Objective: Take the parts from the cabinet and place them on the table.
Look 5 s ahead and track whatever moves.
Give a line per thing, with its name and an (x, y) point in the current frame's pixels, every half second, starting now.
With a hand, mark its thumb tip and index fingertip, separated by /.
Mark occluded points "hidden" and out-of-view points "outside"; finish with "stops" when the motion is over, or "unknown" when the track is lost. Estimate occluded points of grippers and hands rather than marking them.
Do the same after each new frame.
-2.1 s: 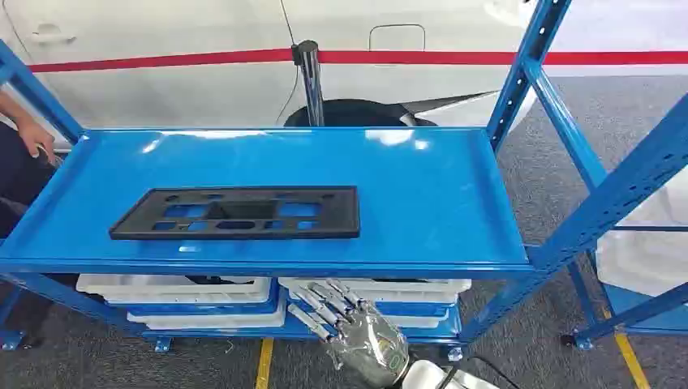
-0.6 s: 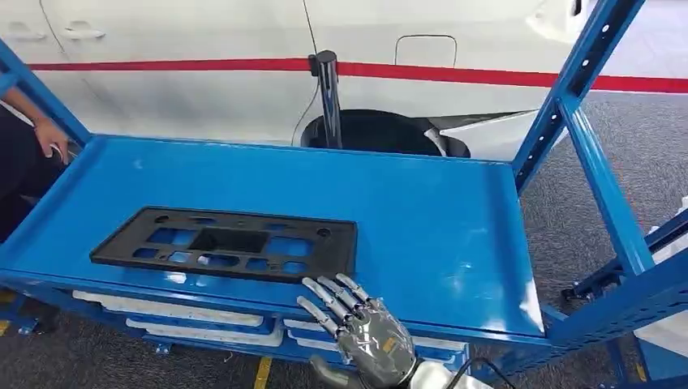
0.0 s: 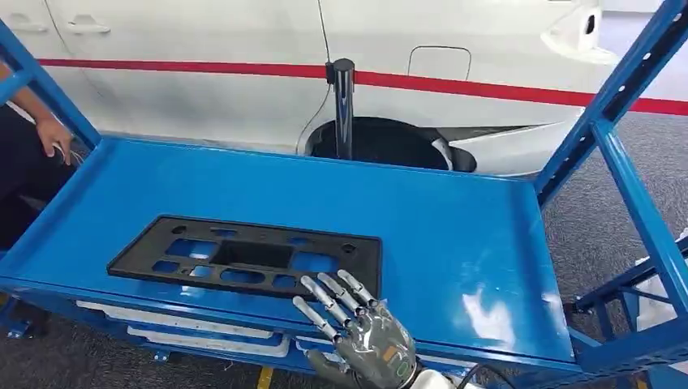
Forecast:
black plastic license plate bracket: (252, 257) (243, 276) (257, 291) (267, 307) (263, 311) (263, 302) (264, 297) stops
five-fingered robot hand: (308, 354)/(296, 300) (295, 354)/(281, 302) (286, 355)/(269, 304) (292, 349)/(267, 309) (310, 342)/(281, 305) (334, 327)/(305, 284) (355, 309)/(332, 265) (373, 286)/(362, 246) (359, 313)/(349, 263) (335, 326)/(314, 281) (310, 331)/(276, 296)
human hand: (50, 155)/(69, 163) (48, 166)/(66, 174) (52, 172)/(70, 179) (55, 181)/(74, 187) (51, 189)/(70, 196) (51, 193)/(71, 198) (52, 194)/(71, 200) (53, 194)/(73, 199) (51, 193)/(71, 198) (48, 193)/(69, 198) (45, 193)/(66, 199)

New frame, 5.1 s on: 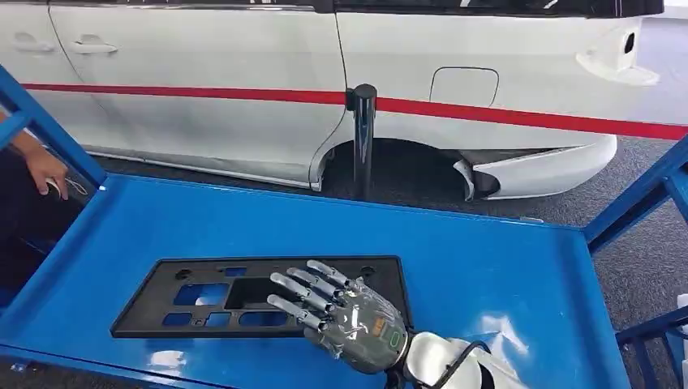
black plastic license plate bracket: (267, 297) (267, 296) (267, 296) (269, 296) (273, 293) (275, 289) (274, 287) (274, 285) (274, 284) (278, 277) (279, 275)
five-fingered robot hand: (305, 332)/(269, 299) (293, 336)/(254, 324) (290, 336)/(252, 332) (298, 332)/(265, 322) (306, 324)/(279, 309) (310, 320)/(283, 303) (307, 321)/(280, 308) (305, 321)/(279, 310) (310, 316)/(285, 301) (322, 291)/(300, 271) (325, 283)/(305, 262)

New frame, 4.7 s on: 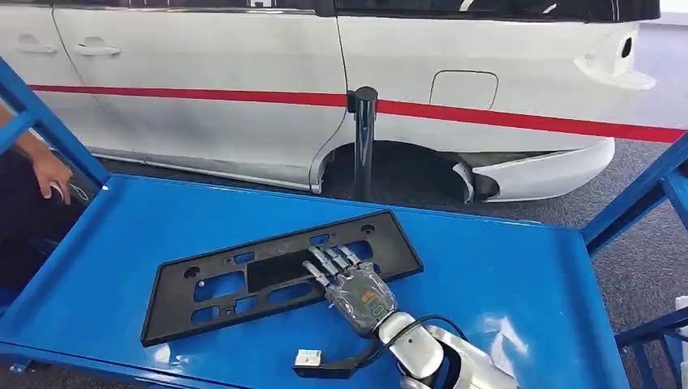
black plastic license plate bracket: (279, 275) (279, 275) (290, 281) (300, 287) (299, 231) (360, 118) (389, 150) (419, 182) (407, 191) (528, 195) (559, 191)
five-fingered robot hand: (325, 284)/(304, 263) (326, 283)/(305, 261) (332, 289)/(317, 270) (338, 294)/(329, 279) (385, 288)/(369, 243) (462, 231)/(471, 163) outside outside outside (446, 272)/(489, 256) (449, 274)/(492, 256)
human hand: (47, 198)/(68, 204) (49, 199)/(69, 205) (54, 198)/(74, 205) (58, 197)/(79, 204) (53, 198)/(70, 210) (39, 203)/(56, 216) (35, 201)/(51, 215) (31, 198)/(46, 215) (11, 189)/(26, 206) (6, 173)/(21, 190) (12, 159)/(27, 175)

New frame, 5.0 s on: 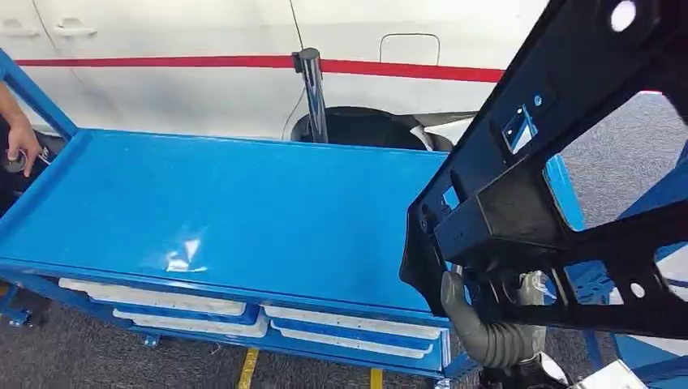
black plastic license plate bracket: (559, 191) (564, 199) (564, 196) (559, 199) (556, 201) (546, 196) (543, 181) (541, 178) (476, 163) (475, 167) (491, 169)
five-fingered robot hand: (449, 274)/(492, 256) (447, 277)/(490, 262) (448, 276)/(490, 260) (443, 284)/(484, 267) (442, 288)/(481, 271) (435, 292)/(476, 273) (441, 286)/(477, 262) (439, 276)/(475, 254) (424, 264)/(458, 241) (425, 265)/(459, 244) (432, 273)/(466, 252)
human hand: (12, 159)/(27, 175) (44, 132)/(56, 148) (99, 107)/(107, 122) (177, 80)/(182, 96) (245, 67)/(246, 83) (319, 61)/(317, 76) (362, 64)/(359, 80) (436, 74)/(431, 88) (520, 89)/(516, 102) (608, 136)/(595, 149) outside

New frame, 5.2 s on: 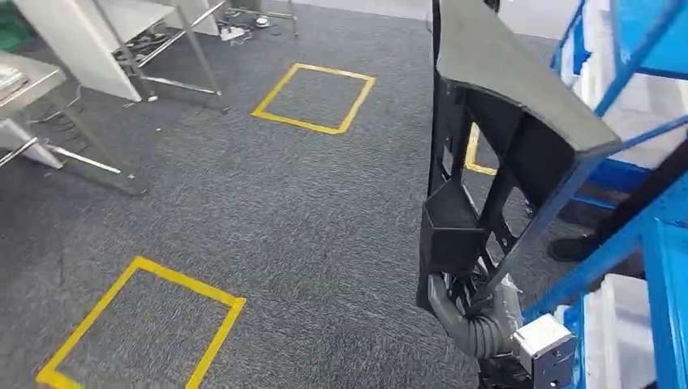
black plastic license plate bracket: (498, 170) (512, 172) (526, 181) (520, 181) (512, 183) (504, 184) (492, 184) (443, 183) (429, 183) (435, 183) (434, 184)
five-fingered robot hand: (434, 276)/(469, 256) (438, 279)/(475, 258) (452, 280)/(489, 259) (447, 282)/(483, 261) (444, 284)/(480, 263) (441, 285)/(477, 264) (440, 283)/(475, 262) (425, 285)/(458, 263) (417, 285)/(451, 264) stops

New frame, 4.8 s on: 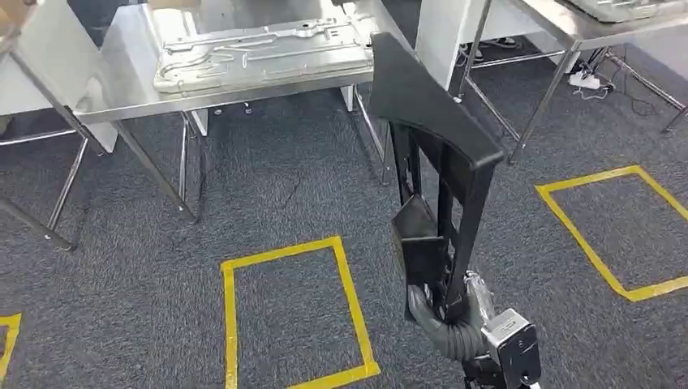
black plastic license plate bracket: (434, 183) (434, 185) (433, 187) (430, 189) (426, 191) (420, 189) (414, 188) (413, 188) (408, 190) (406, 190) (396, 190)

